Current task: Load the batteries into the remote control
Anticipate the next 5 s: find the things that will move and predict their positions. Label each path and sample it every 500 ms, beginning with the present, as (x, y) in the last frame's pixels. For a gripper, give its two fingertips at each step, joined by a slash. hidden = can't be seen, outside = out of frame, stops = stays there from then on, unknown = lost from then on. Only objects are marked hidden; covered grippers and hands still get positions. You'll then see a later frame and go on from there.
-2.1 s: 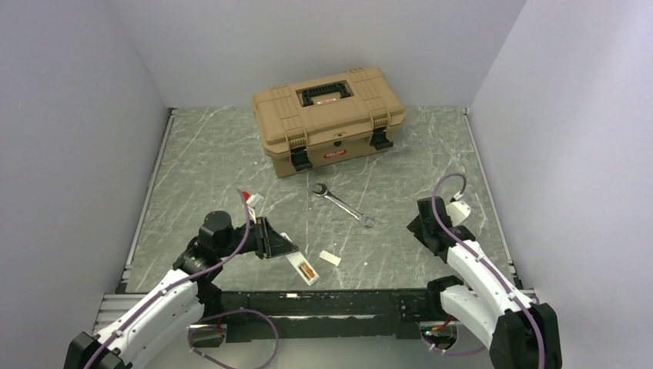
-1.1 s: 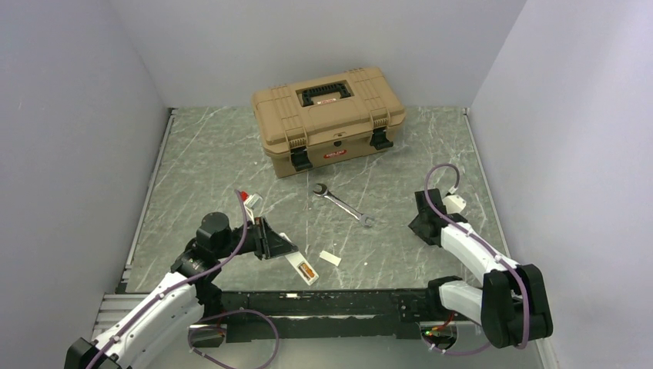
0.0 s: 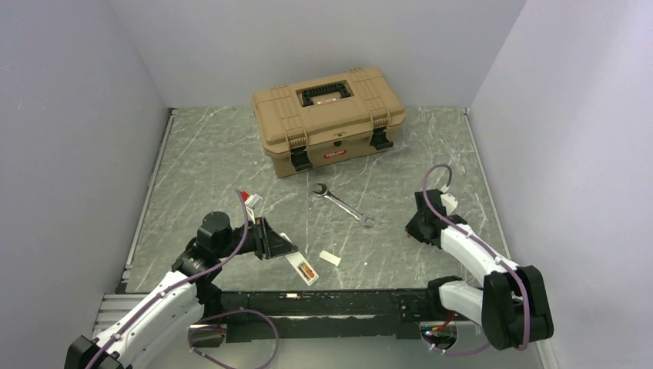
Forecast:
orange battery: (409, 234) (393, 242) hidden hidden hidden hidden (349, 230) (333, 255) (331, 277) stops
robot's right gripper: (409, 230)/(412, 232) (384, 241)/(387, 242) (374, 237)/(379, 238) (372, 241)/(377, 241) (371, 243)/(377, 243) (374, 244)/(376, 244) (350, 236)/(352, 236) (334, 262)/(335, 260) (334, 281)/(334, 279) stops

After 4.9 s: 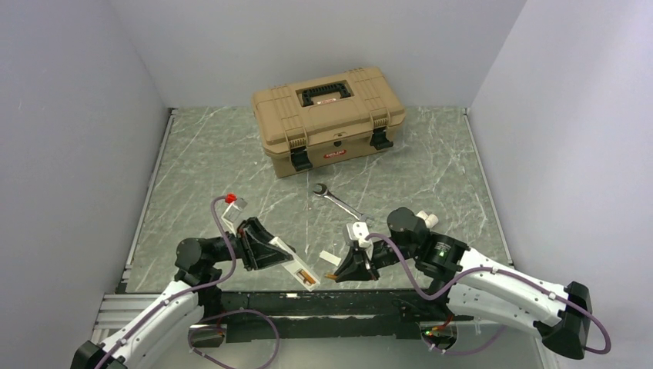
white remote control: (295, 263) (294, 263) (294, 258) (288, 251) stops
orange battery: (332, 276) (333, 272) (331, 265) (333, 240) hidden hidden (333, 236) stops
robot's left gripper: (294, 250)/(293, 254) (293, 251)/(293, 255) (293, 245)/(293, 249) (285, 238)/(287, 240) (283, 241)/(285, 243) stops
robot's right gripper: (335, 279)/(335, 277) (335, 276)/(335, 273) (334, 268)/(334, 266) (336, 247)/(337, 246) (334, 244)/(337, 241) (330, 244)/(340, 237) (333, 243)/(333, 243) (334, 250)/(334, 250) (335, 246)/(335, 246) (339, 244)/(339, 244) (344, 240)/(344, 240)

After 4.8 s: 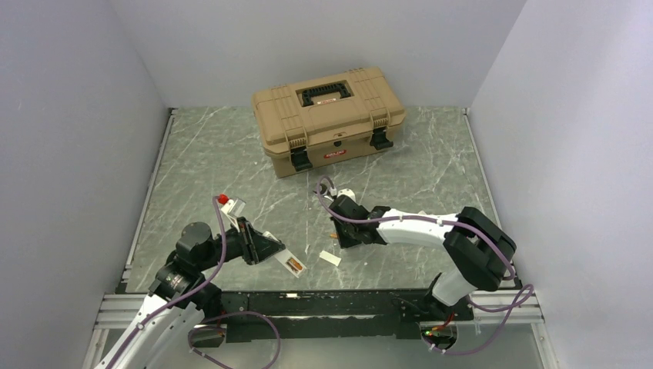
robot's right gripper: (342, 241)/(342, 241) (345, 236)/(345, 236) (340, 228)/(340, 228) (334, 224)/(334, 224) (337, 224)/(338, 224) (328, 223)/(339, 220) (322, 223)/(332, 220) (324, 222)/(333, 220) stops

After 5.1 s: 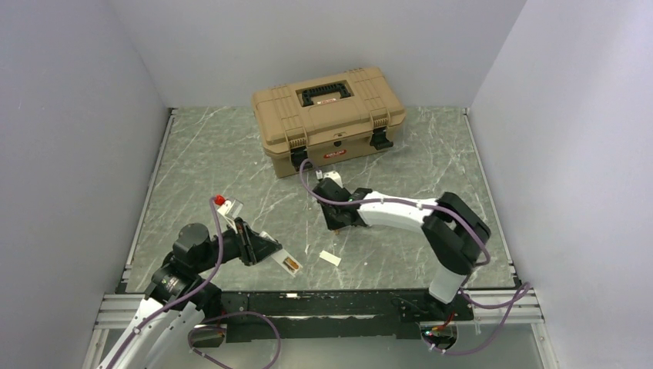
white remote control: (282, 254) (286, 248) (294, 246) stops
orange battery: (336, 227) (330, 223) (309, 242) (306, 247) (303, 252) stops
robot's left gripper: (277, 242)/(280, 244) (281, 236)/(284, 237) (288, 234)/(290, 233) stops
robot's right gripper: (332, 223)/(334, 223) (324, 215)/(325, 214) (302, 236)/(304, 234) (291, 248)/(292, 246) (295, 246)/(296, 244) (297, 250)/(297, 248) (298, 252)/(298, 250) (298, 253)/(299, 251) (301, 254)/(302, 252) stops

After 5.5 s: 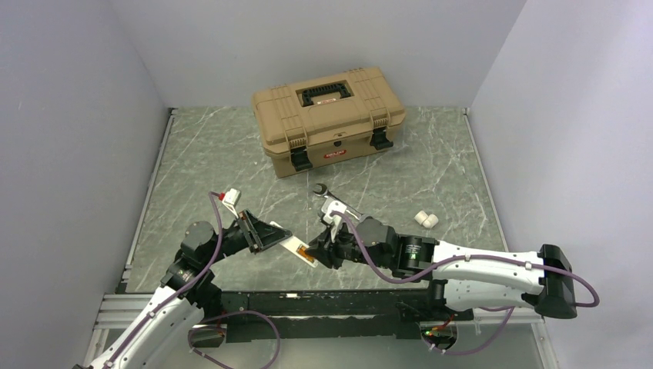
white remote control: (295, 245) (297, 247) (299, 259) (298, 264) stops
orange battery: (307, 253) (309, 255) (308, 270) (307, 276) (307, 277) stops
robot's left gripper: (289, 232)/(290, 231) (290, 235)/(291, 233) (294, 246)/(295, 245) (296, 251)/(297, 250) stops
robot's right gripper: (305, 251)/(308, 245) (313, 246)/(319, 235) (318, 259)/(324, 238) (315, 282)/(312, 263) (305, 284)/(301, 270) (304, 280)/(300, 269) (303, 281)/(299, 272) (300, 280)/(296, 273) (300, 280)/(297, 276) stops

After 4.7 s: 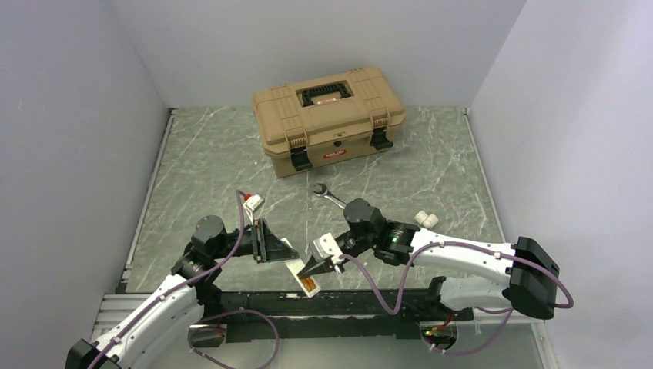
robot's right gripper: (299, 279)/(298, 278) (299, 280)/(299, 279) (299, 282)/(299, 281) (299, 283)/(299, 283) (299, 285)/(299, 284) (298, 286)/(298, 286) (300, 288)/(299, 287) (302, 289)/(301, 286) (303, 292)/(300, 285) stops

